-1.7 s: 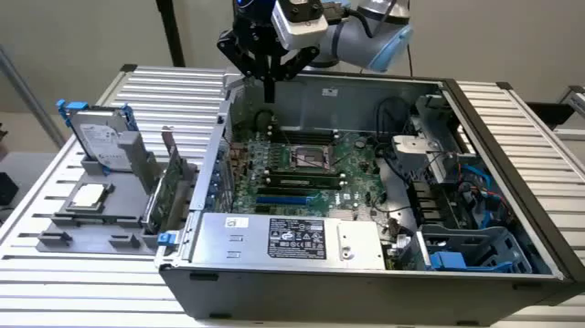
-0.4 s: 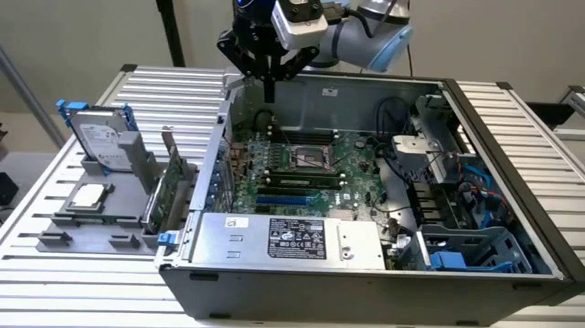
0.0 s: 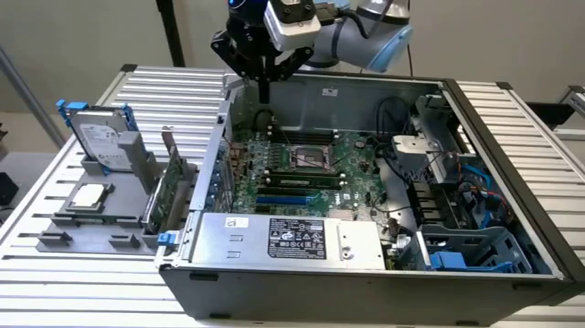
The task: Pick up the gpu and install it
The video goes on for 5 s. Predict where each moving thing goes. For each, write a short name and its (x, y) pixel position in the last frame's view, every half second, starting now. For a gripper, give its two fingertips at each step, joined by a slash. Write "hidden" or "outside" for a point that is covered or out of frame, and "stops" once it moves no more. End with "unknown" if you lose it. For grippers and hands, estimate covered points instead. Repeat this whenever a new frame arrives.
gripper: (264, 100)/(264, 100) (248, 103)/(248, 103) (231, 106)/(231, 106) (214, 109)/(214, 109) (197, 111)/(197, 111) (180, 115)/(180, 115) (165, 119)/(165, 119) (150, 124)/(150, 124) (143, 127)/(143, 127) stops

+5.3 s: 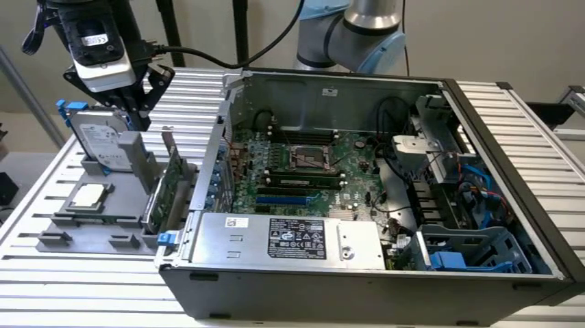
gripper: (143, 127)/(143, 127) (171, 122)/(109, 118) (171, 123)/(110, 119) (170, 128)/(110, 124) (169, 133)/(110, 129) (169, 137)/(110, 134) (169, 142)/(112, 138) (170, 147)/(114, 143) (172, 151)/(116, 148) (173, 156)/(118, 153) (174, 161)/(119, 158)

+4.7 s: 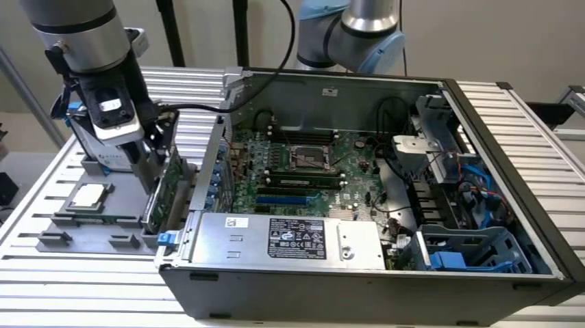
gripper: (173, 158)/(118, 155) (174, 164)/(120, 160) (175, 169)/(121, 165) (177, 174)/(124, 170) (180, 178)/(127, 174) (182, 181)/(130, 178) (182, 183)/(131, 180) stops

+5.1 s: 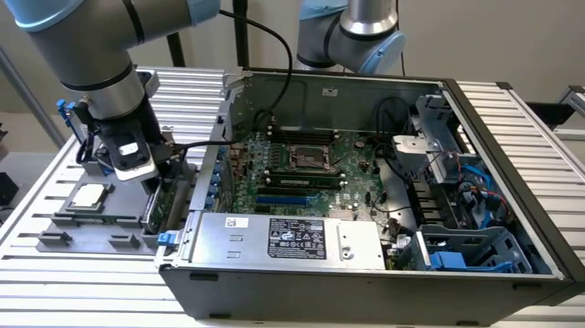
green graphics card: (165, 190) (165, 190) (163, 190) (163, 190) (163, 190) (164, 190) (164, 190) (163, 189) (159, 182) (155, 176) (151, 169)
gripper: (183, 185)/(132, 182) (183, 185)/(133, 182) (160, 188)/(160, 188) (160, 188)/(160, 188) (160, 188)/(160, 188) (159, 188)/(159, 188) (159, 188)/(159, 188) (159, 187)/(159, 187) (155, 179)/(155, 179) (152, 169)/(152, 169) (148, 160)/(148, 160)

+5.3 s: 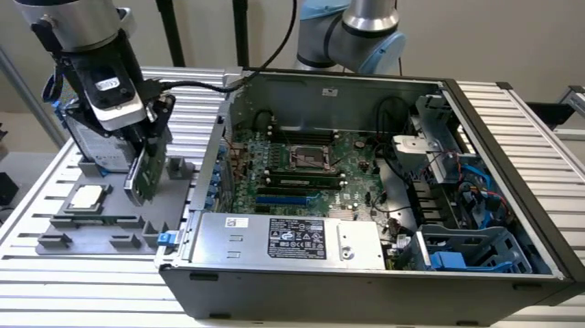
green graphics card: (148, 165) (146, 157) (144, 149) (146, 136) (152, 122) (164, 112) (179, 107) (194, 107) (209, 108) (227, 111) (246, 115)
gripper: (146, 154)/(146, 154) (142, 143)/(142, 143) (140, 131)/(140, 131) (142, 119)/(142, 119) (149, 105)/(149, 105) (161, 91)/(161, 91) (176, 84)/(176, 84) (195, 84)/(195, 84) (213, 85)/(213, 85) (233, 87)/(233, 87) (252, 93)/(252, 93)

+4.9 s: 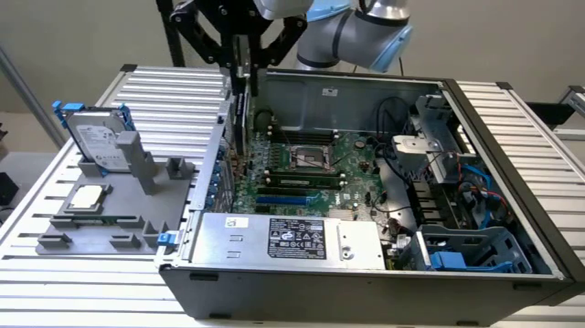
green graphics card: (242, 114) (262, 118) (283, 122) (300, 126) (308, 127) (310, 130) (312, 133) stops
gripper: (248, 92)/(248, 92) (267, 97)/(267, 97) (285, 103)/(285, 103) (301, 106)/(301, 106) (308, 107)/(308, 107) (310, 112)/(310, 112) stops

